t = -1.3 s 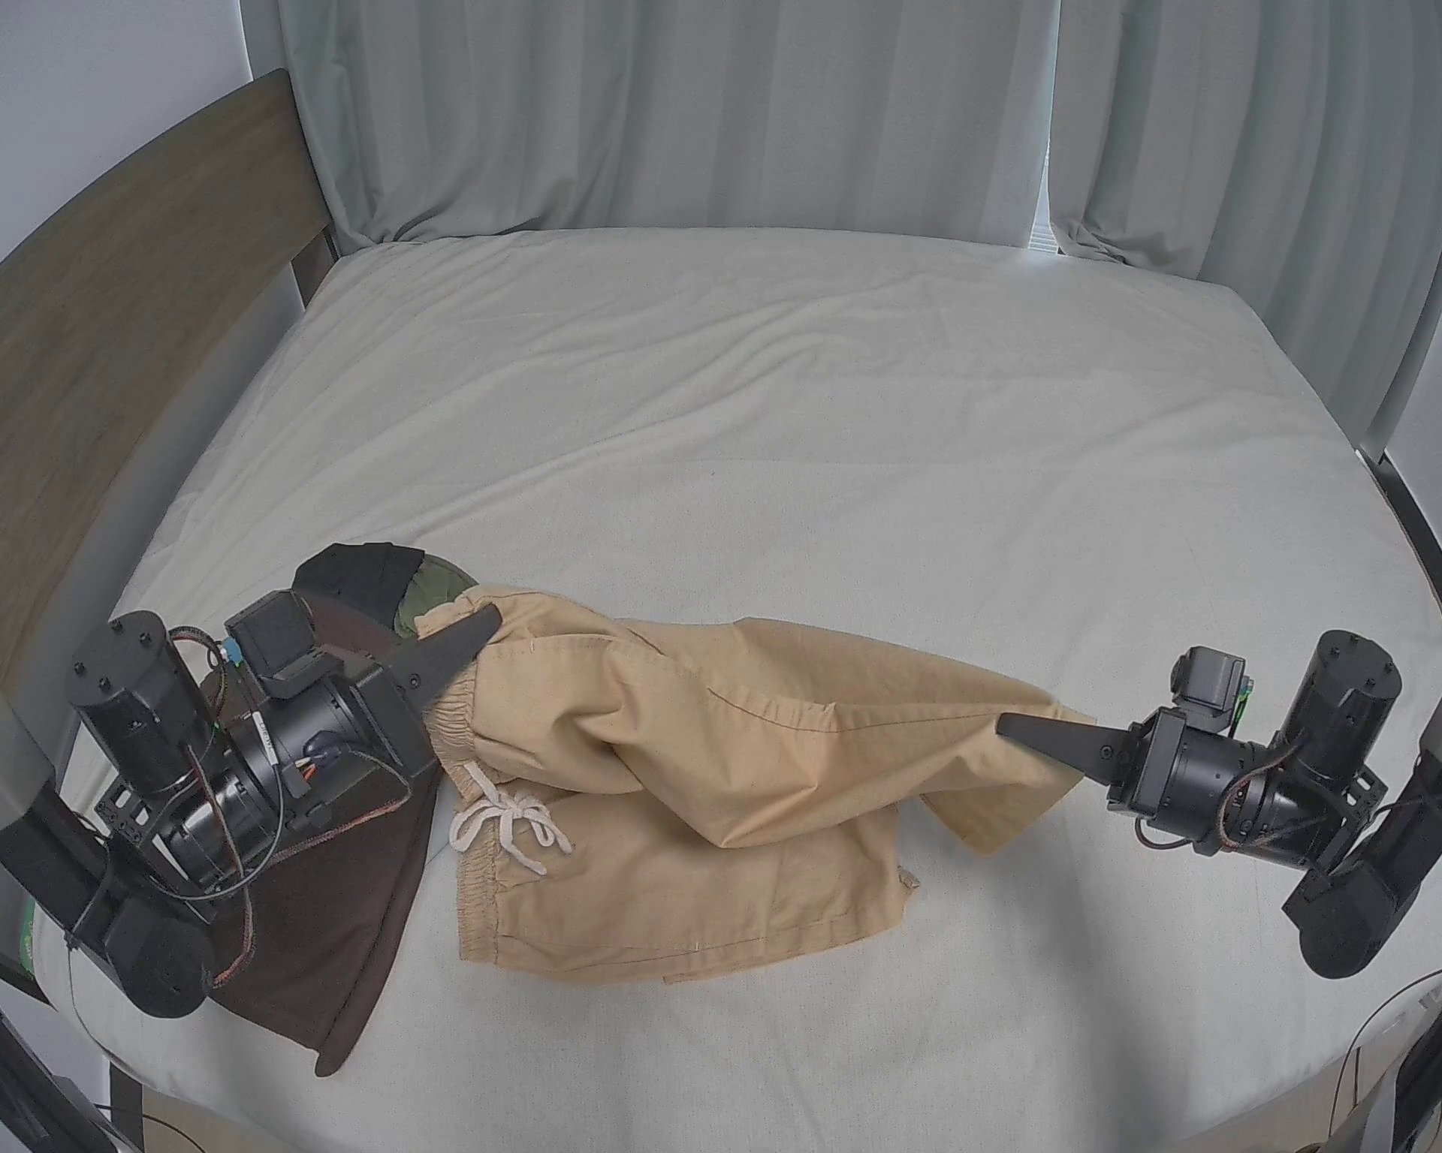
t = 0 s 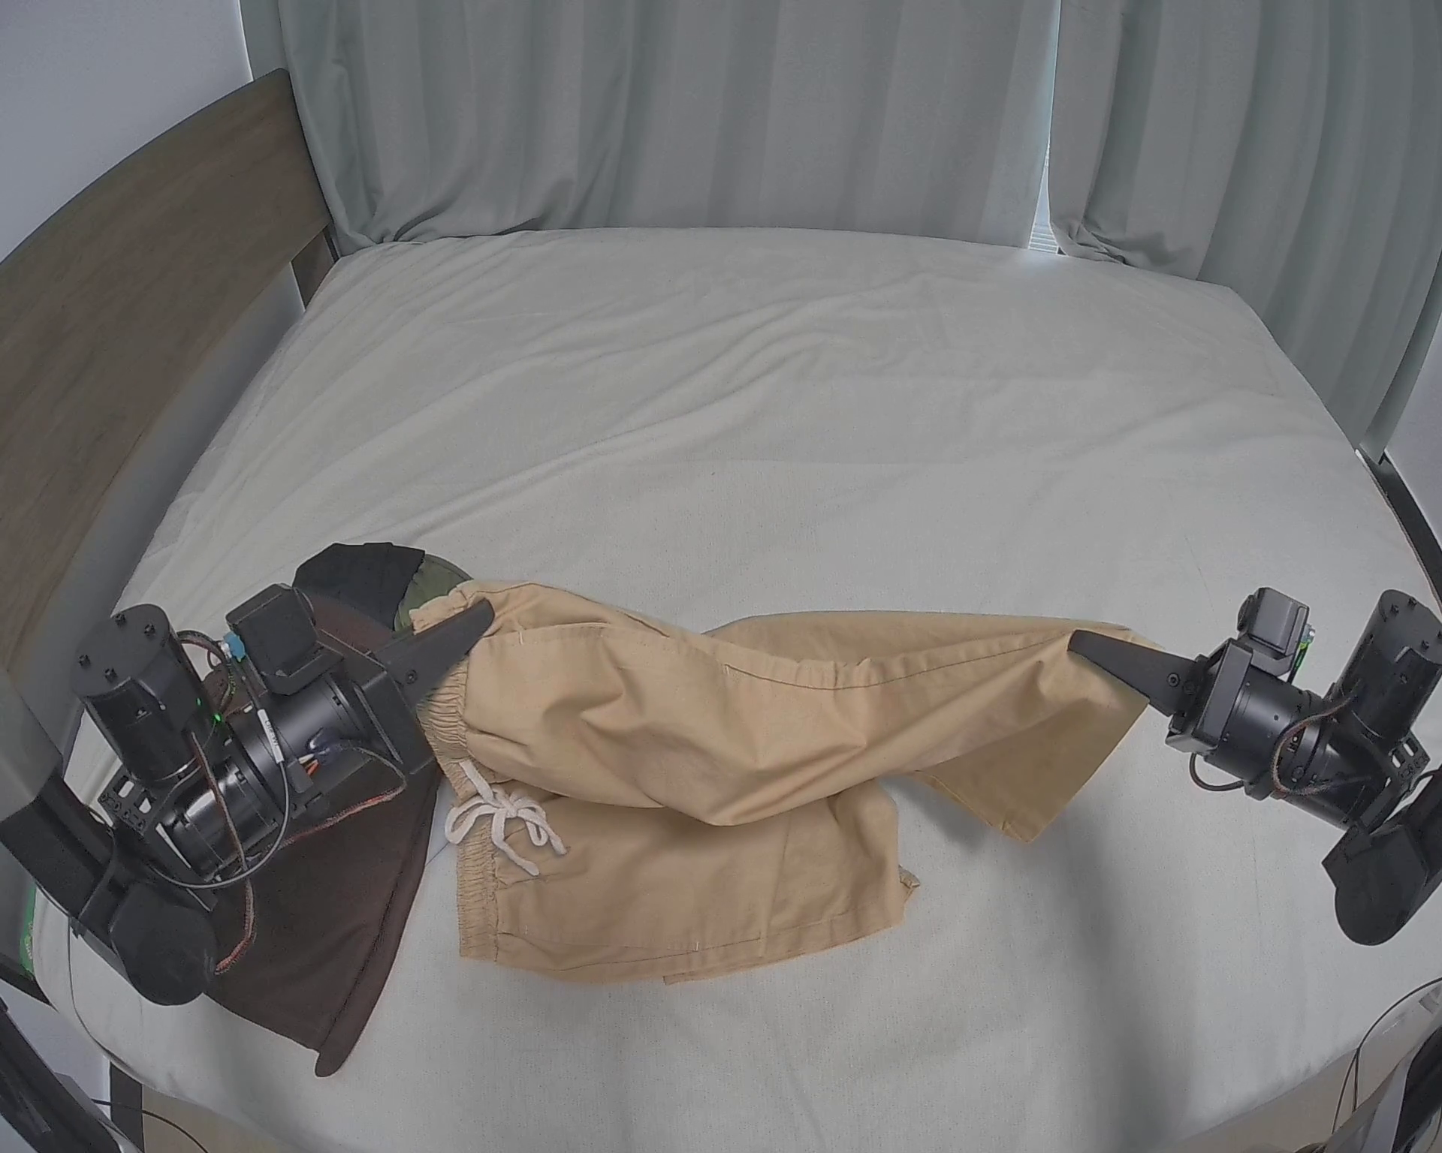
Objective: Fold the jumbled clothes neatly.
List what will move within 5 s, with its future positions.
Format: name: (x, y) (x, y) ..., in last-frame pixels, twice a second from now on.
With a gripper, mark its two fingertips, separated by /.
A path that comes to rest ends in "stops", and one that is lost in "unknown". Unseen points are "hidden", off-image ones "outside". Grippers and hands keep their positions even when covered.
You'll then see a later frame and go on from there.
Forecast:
tan drawstring shorts: (728, 761) (724, 750) (720, 739) (716, 729) (714, 725) (710, 718) (707, 709) (705, 704) (705, 703) (703, 709) (699, 724)
robot's left gripper: (480, 604)/(485, 606) (451, 579)/(455, 580) (427, 570)/(431, 570) (414, 562)/(419, 562) (416, 567)/(420, 568) (423, 548)/(427, 548) (432, 534)/(437, 533) (438, 518)/(442, 516) (454, 510)/(458, 509) (463, 503)/(467, 501) (445, 510)/(503, 488)
robot's right gripper: (1080, 632)/(1080, 634) (1087, 632)/(1087, 633) (1088, 626)/(1088, 627) (1087, 625)/(1088, 627) (1073, 615)/(1073, 617) (1043, 588)/(1043, 589) (1019, 550)/(1020, 551) (998, 538)/(998, 539) (989, 533)/(990, 535) (985, 532)/(986, 533) (978, 508)/(989, 522)

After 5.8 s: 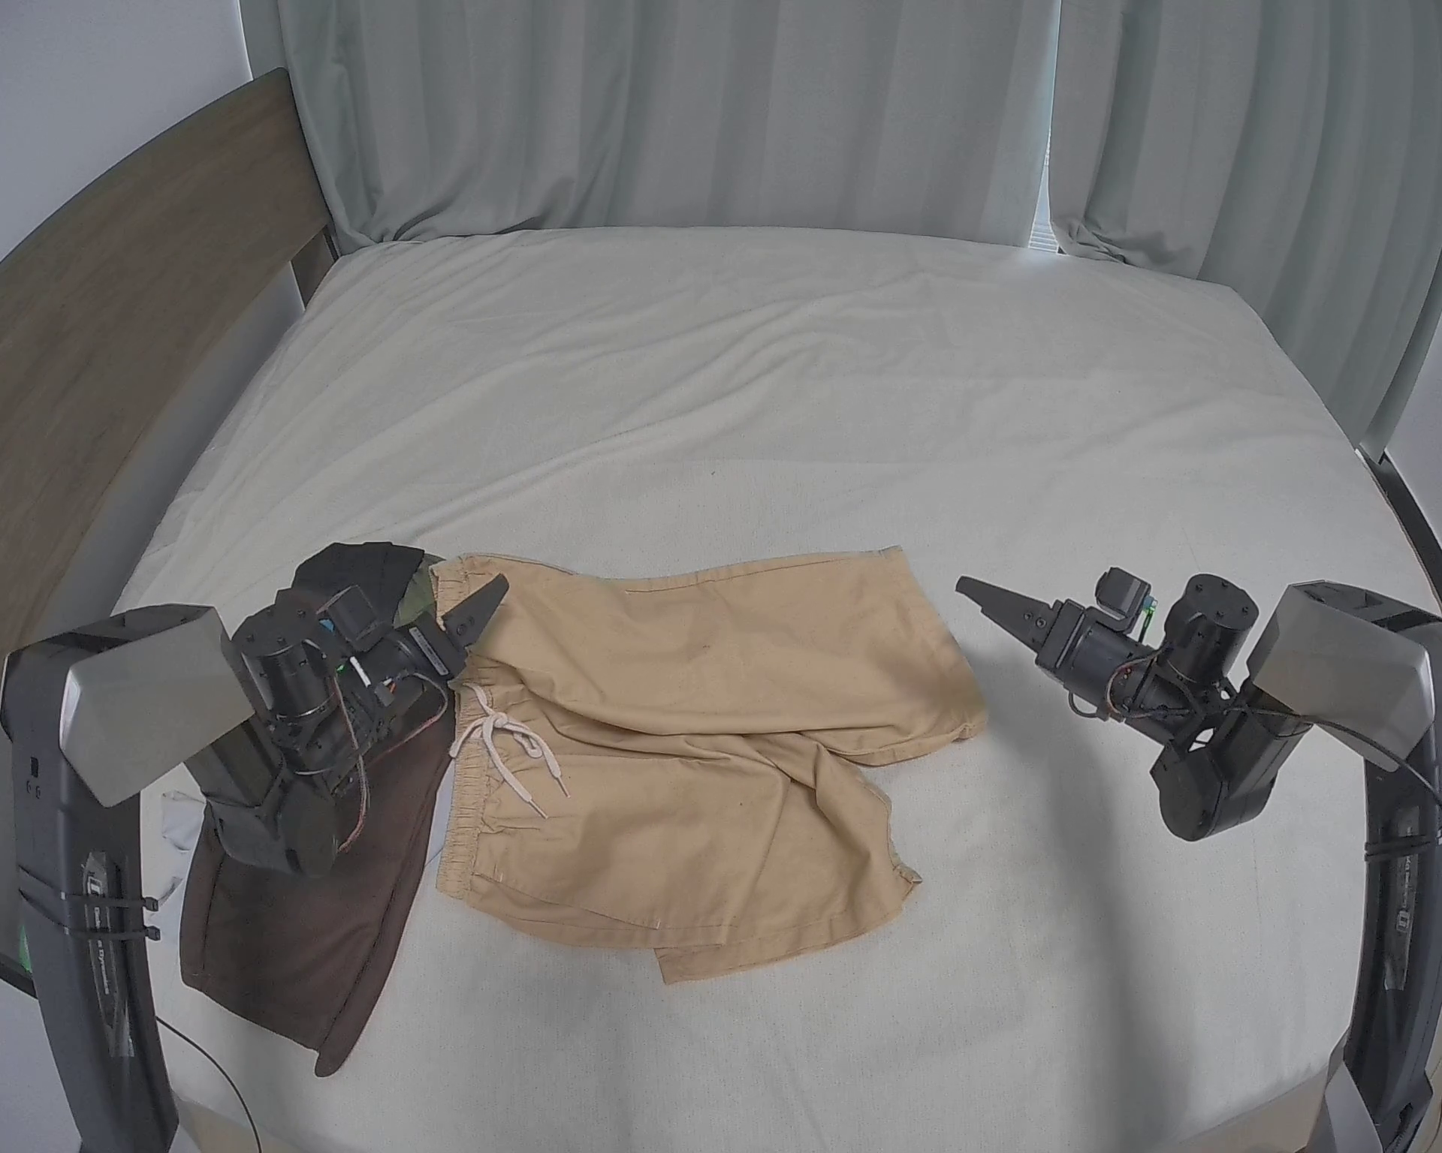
robot's left gripper: (435, 611)/(499, 587) (410, 659)/(472, 639) (389, 682)/(454, 677) (387, 729)/(454, 745) (390, 742)/(457, 760) (393, 748)/(460, 765) stops
robot's right gripper: (965, 584)/(990, 607) (948, 686)/(982, 697) (950, 765)/(991, 767) (928, 805)/(972, 806) (914, 825)/(960, 834) (890, 842)/(938, 859) (863, 864)/(910, 887) (852, 846)/(895, 877) (860, 833)/(904, 868) (896, 841)/(898, 843) (959, 783)/(961, 785)

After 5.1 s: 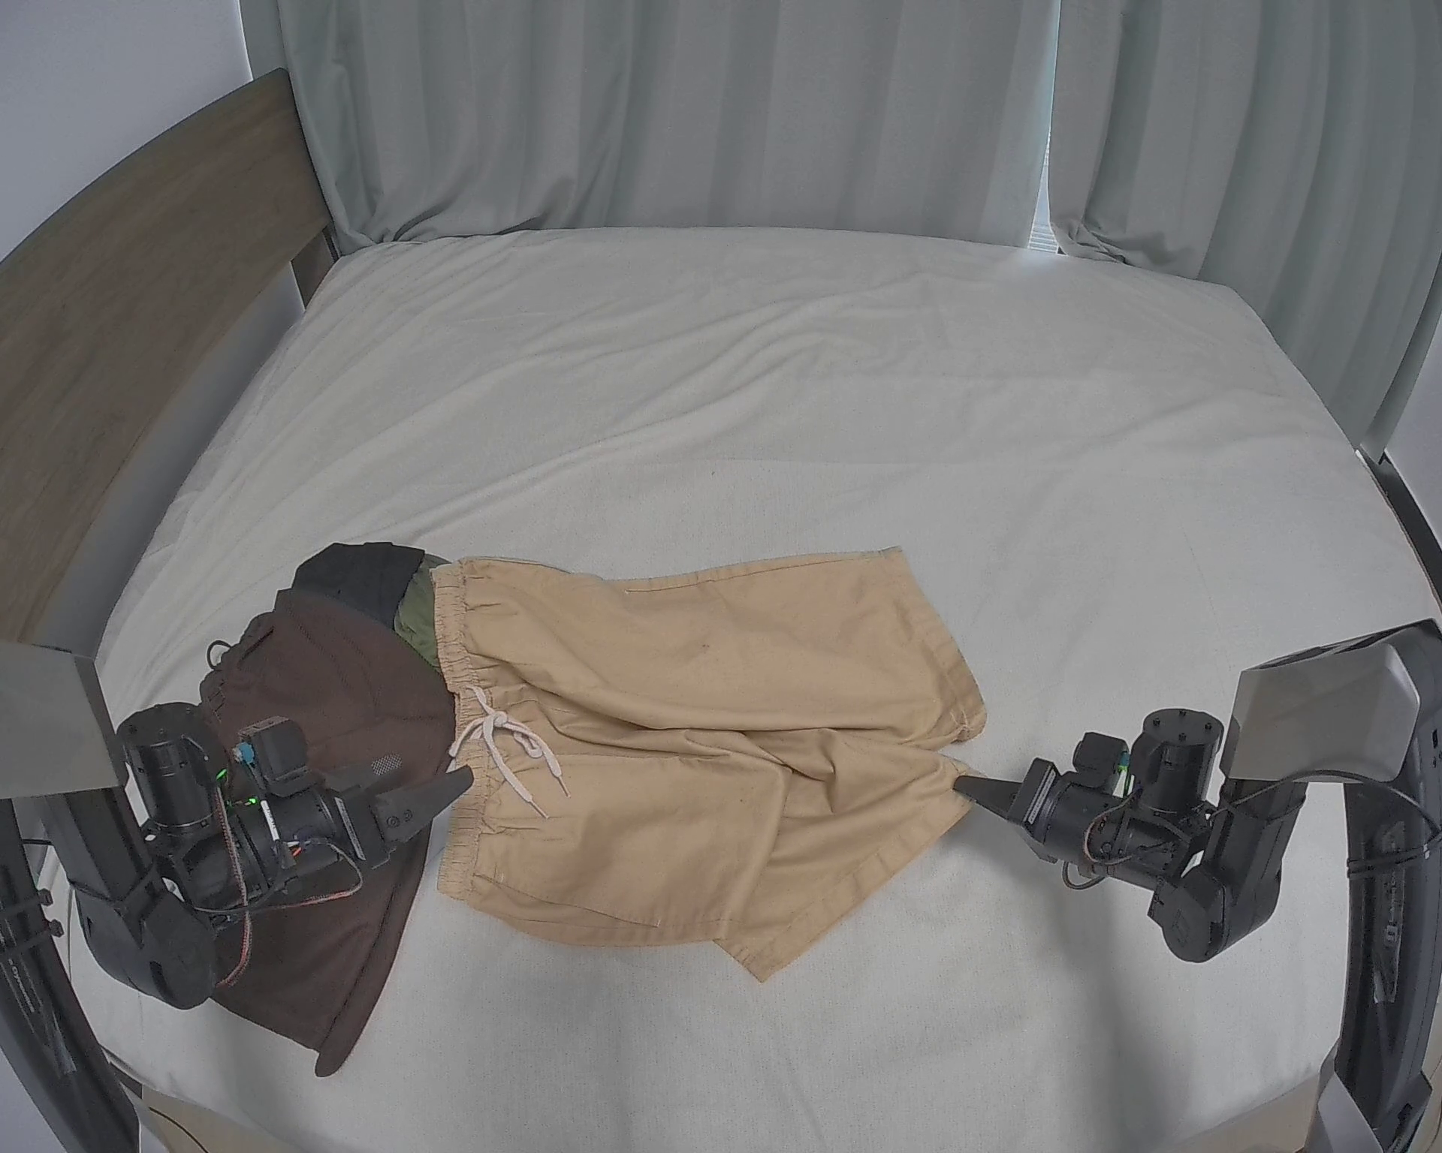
robot's right gripper: (963, 775)/(965, 778) (991, 744)/(992, 746) (990, 734)/(993, 737) (948, 766)/(994, 792) (884, 845)/(938, 860) (851, 873)/(907, 883) (844, 879)/(890, 886) (894, 911)/(897, 912) (913, 909)/(917, 910) (845, 901)/(904, 905) (835, 901)/(864, 901)

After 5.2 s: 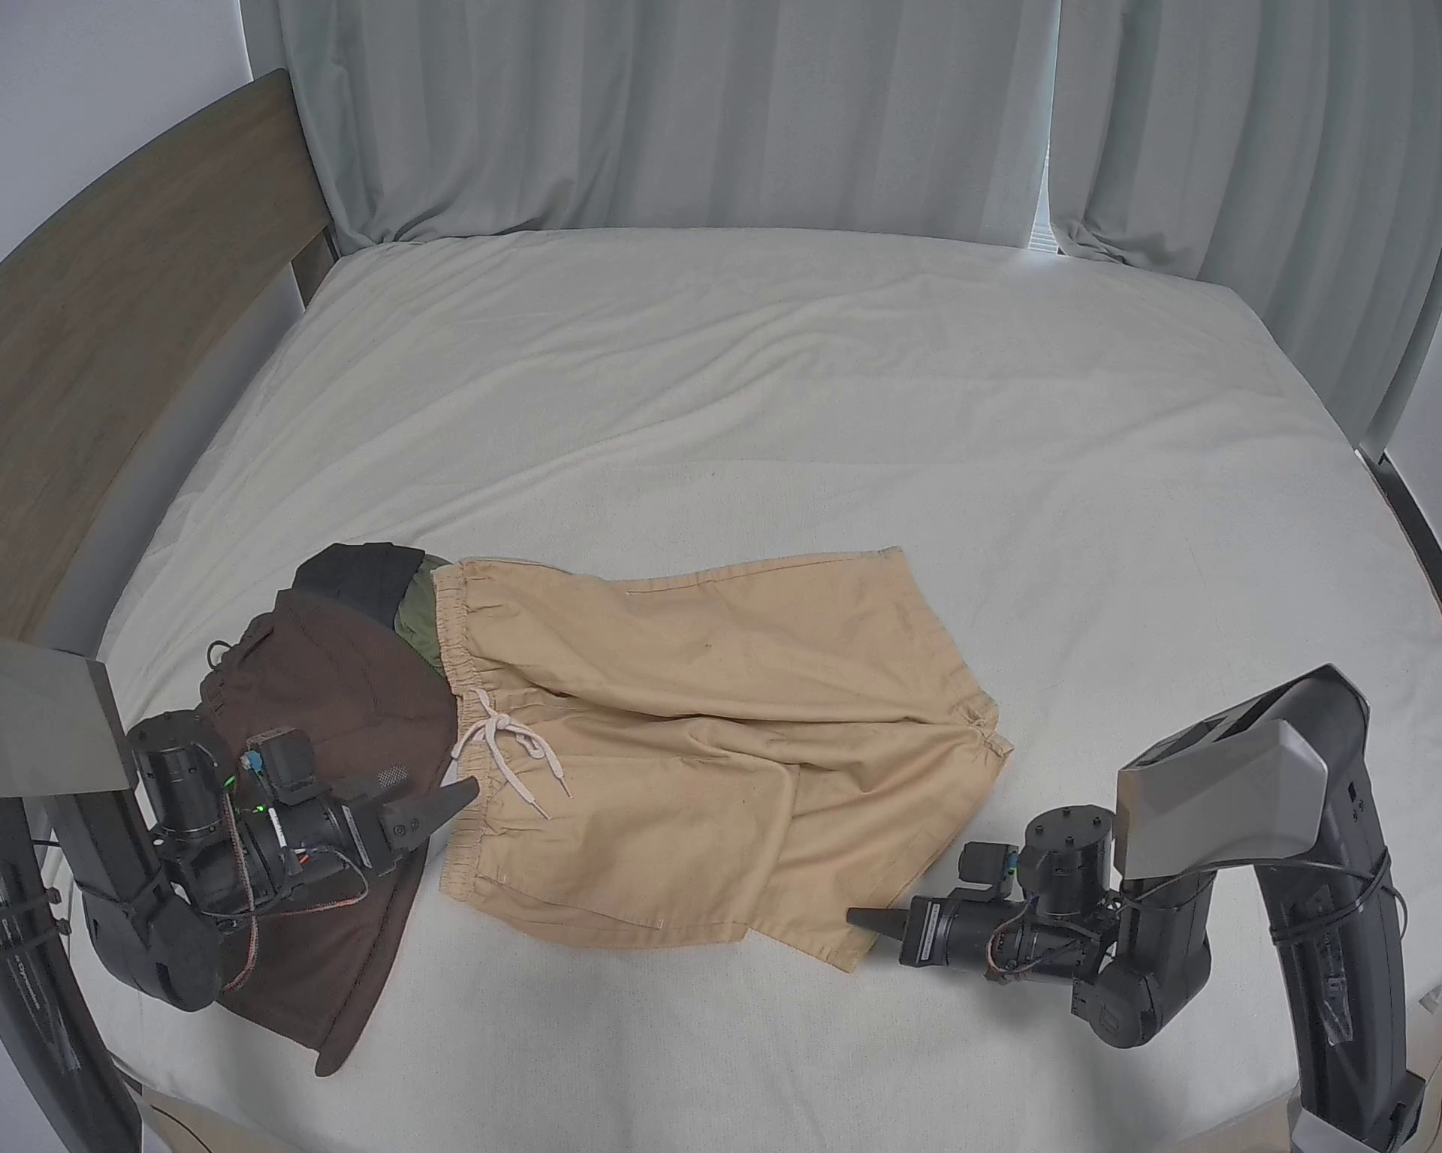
robot's left gripper: (403, 767)/(470, 783) (404, 766)/(471, 783) (405, 769)/(472, 786) (410, 785)/(476, 801) (412, 812)/(477, 826) (427, 850)/(492, 860) (436, 866)/(501, 873) (447, 871)/(511, 874) (475, 872)/(480, 873) (471, 863)/(476, 864) (469, 862)/(474, 862)
robot's right gripper: (853, 907)/(857, 907) (905, 910)/(909, 911) (967, 911)/(970, 912) (983, 909)/(1003, 913) (976, 900)/(1040, 897) (981, 891)/(1045, 888) (980, 887)/(1044, 885) (977, 888)/(1042, 886) (974, 899)/(1039, 896) (956, 940)/(1022, 934) (946, 947)/(1000, 941)

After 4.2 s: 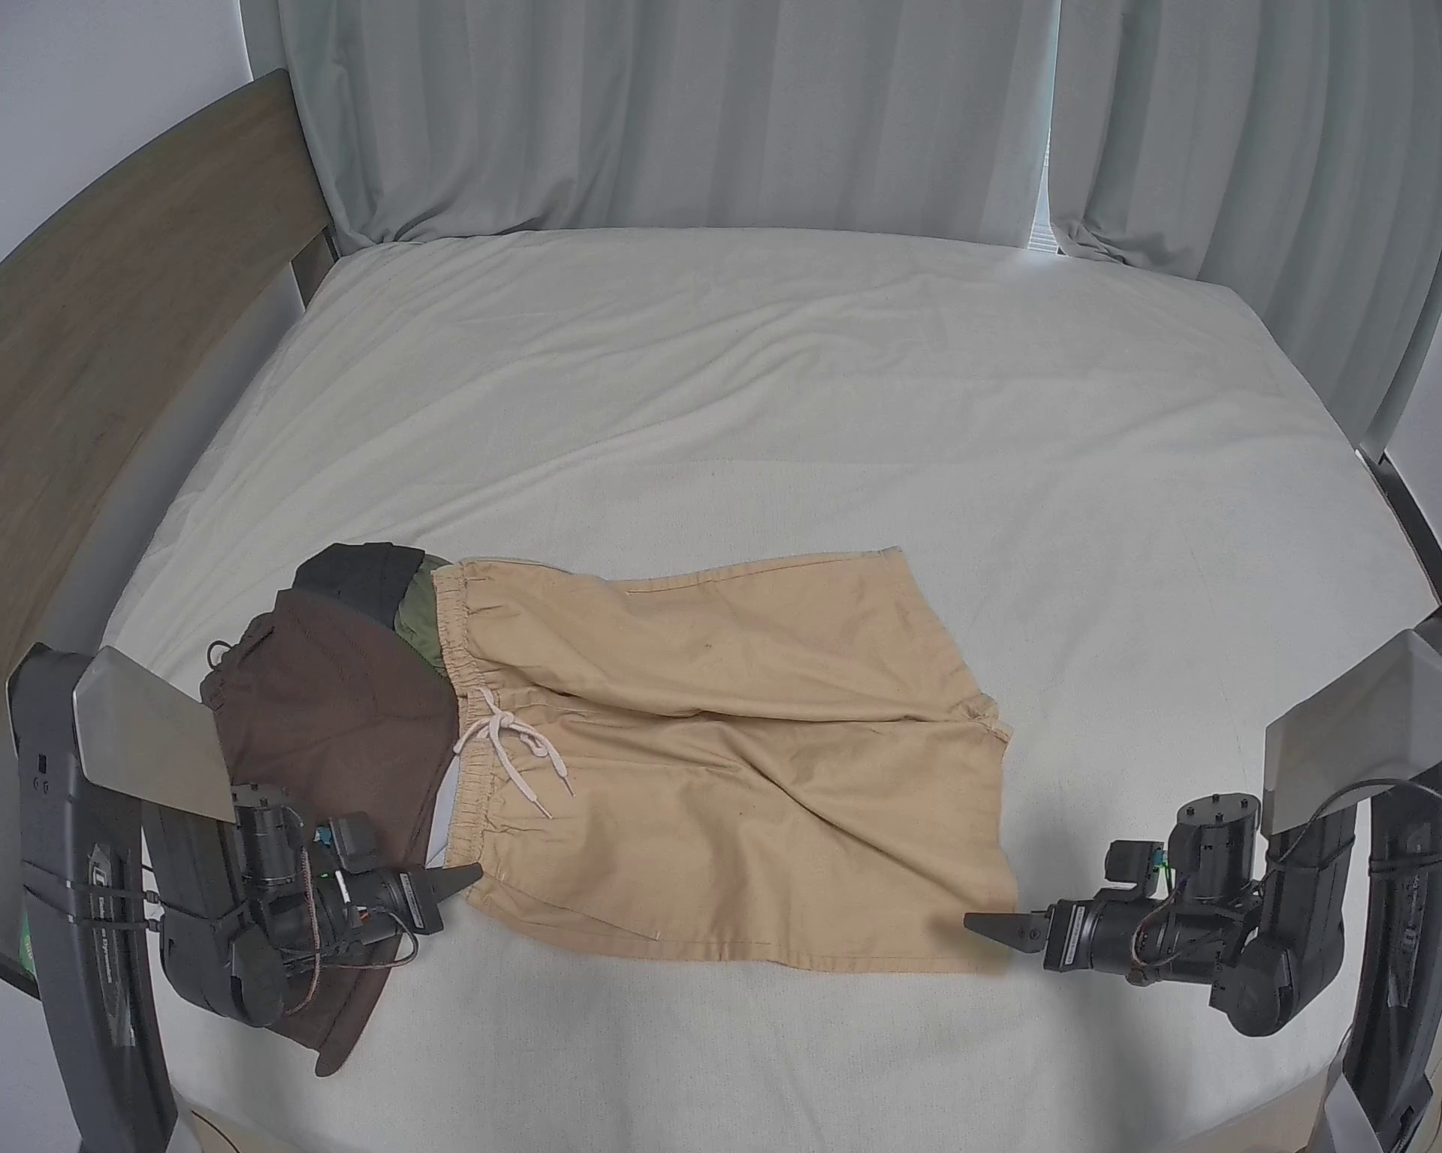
tan drawstring shorts: (725, 763) (725, 763) (725, 763) (725, 763) (723, 777) (721, 804) (719, 806) (715, 806) (712, 808) (712, 801) (712, 774)
robot's left gripper: (472, 866)/(477, 867) (470, 862)/(475, 863) (469, 862)/(474, 862) (467, 859)/(472, 860) (452, 889)/(457, 890) (442, 941)/(448, 943) (428, 935)/(433, 938) (403, 927)/(407, 930) (391, 923)/(394, 928) (388, 882)/(390, 885) (394, 840)/(398, 841)
robot's right gripper: (970, 916)/(1034, 913) (946, 952)/(1013, 945) (970, 946)/(979, 945) (975, 953)/(979, 953) (986, 968)/(990, 967) (1000, 989)/(1004, 989) (1001, 983)/(1005, 982) (995, 972)/(999, 971) (1008, 968)/(1011, 966) (1021, 885)/(1024, 883) (1029, 849)/(1032, 848)

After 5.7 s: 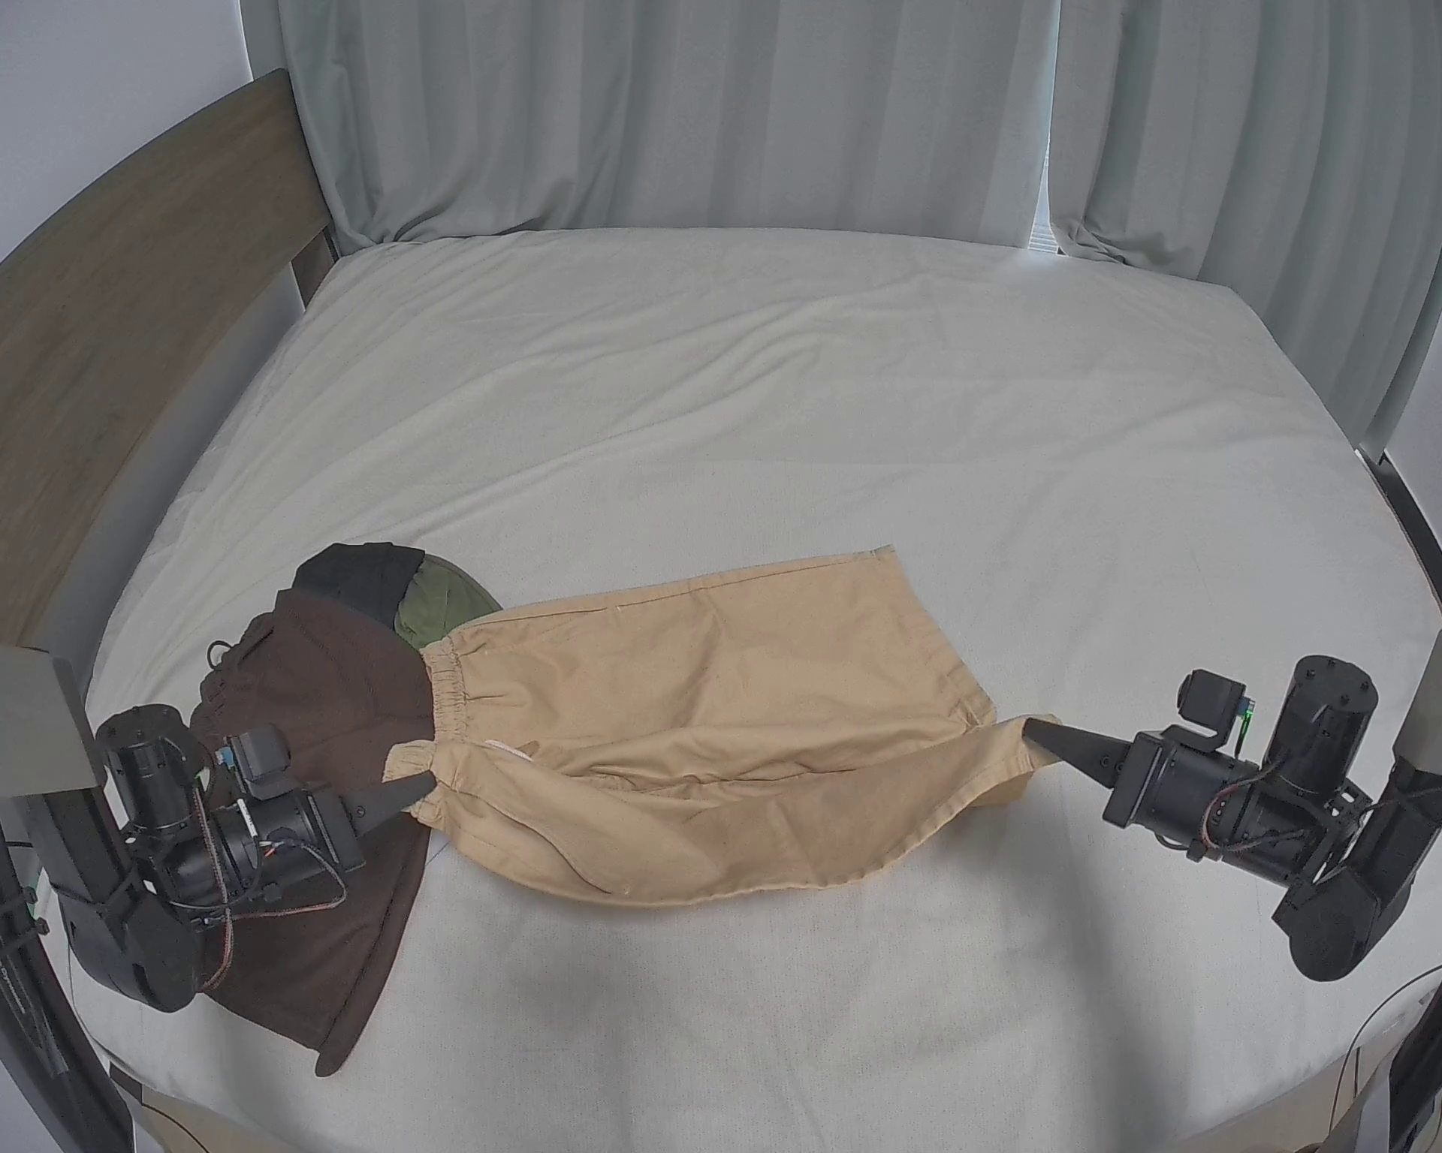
tan drawstring shorts: (712, 730) (719, 701) (721, 692) (720, 685) (717, 682) (713, 681) (712, 678) (707, 680) stops
robot's left gripper: (423, 775)/(427, 775) (416, 715)/(420, 714) (419, 698)/(423, 697) (418, 676)/(421, 674) (425, 668)/(429, 666) (428, 665)/(432, 662) (426, 654)/(430, 651) (397, 661)/(446, 625) (384, 637)/(431, 602) (375, 659)/(442, 689) (379, 667)/(447, 730)
robot's right gripper: (1033, 717)/(1036, 718) (1023, 650)/(1026, 651) (1004, 591)/(1006, 592) (975, 536)/(978, 538) (959, 520)/(962, 521) (942, 524)/(945, 525) (931, 529)/(934, 530) (903, 505)/(949, 527) (898, 548)/(951, 574) (887, 623)/(948, 646) (880, 717)/(945, 736)

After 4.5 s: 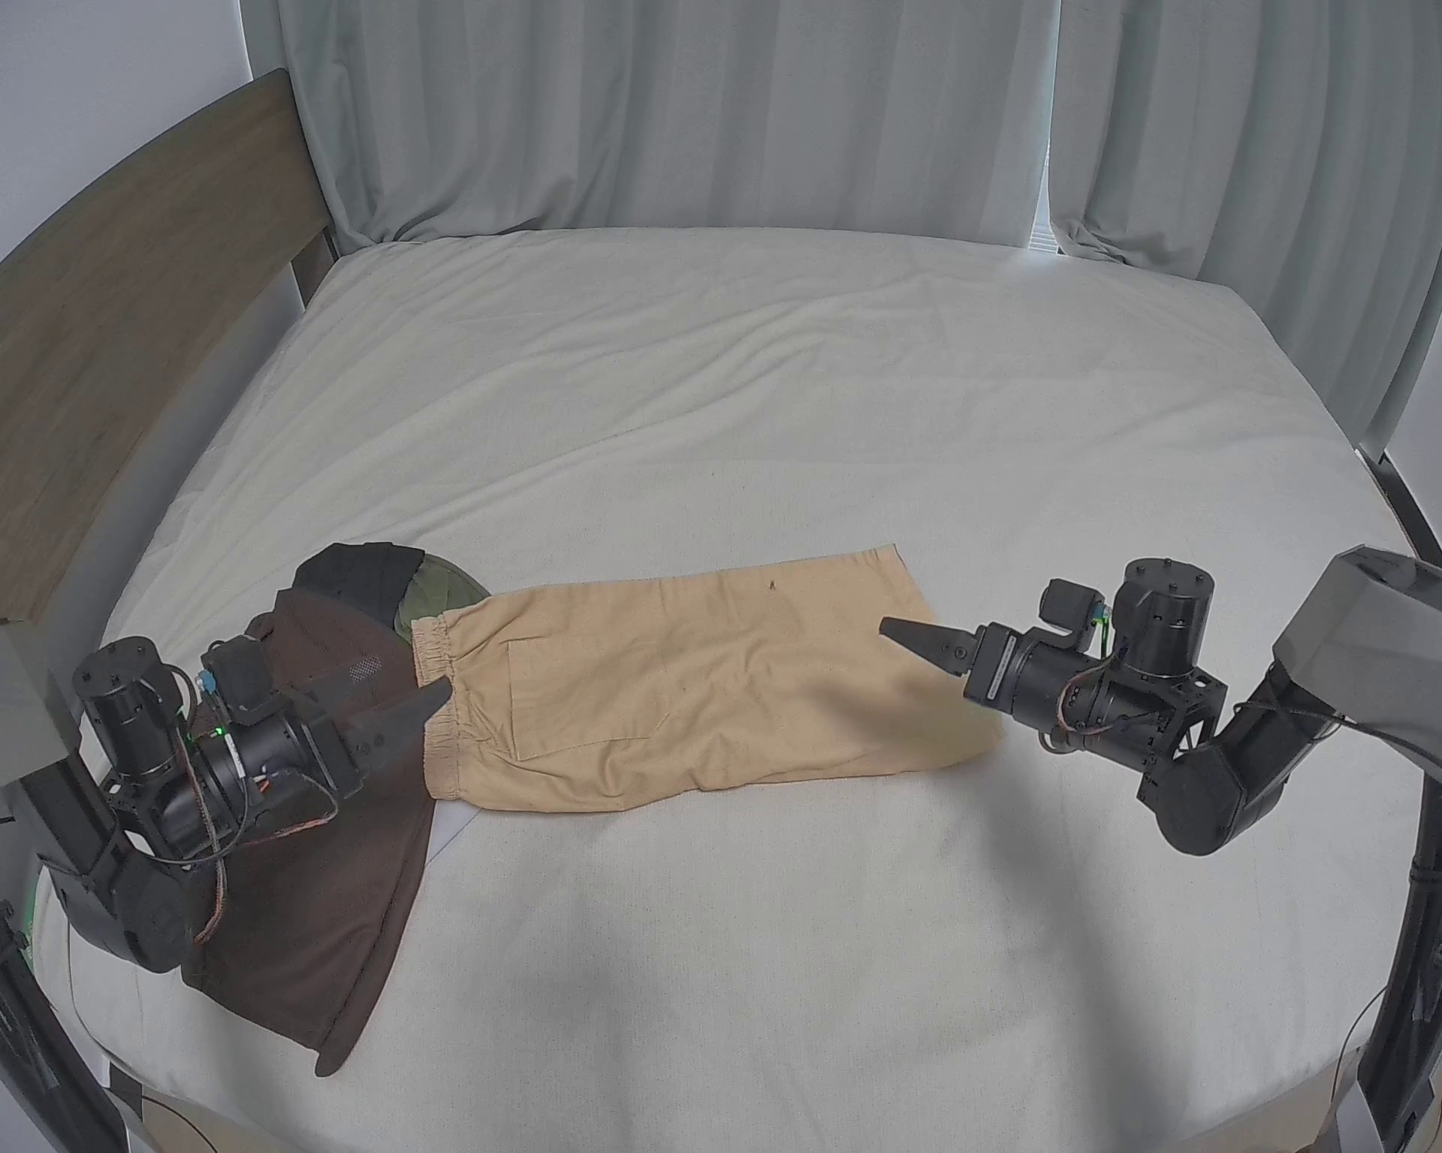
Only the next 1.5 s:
robot's left gripper: (375, 659)/(442, 689) (379, 667)/(447, 730) (379, 677)/(446, 737) (380, 683)/(447, 741)
robot's right gripper: (887, 623)/(948, 646) (880, 717)/(945, 736) (867, 756)/(932, 773) (845, 739)/(905, 763)

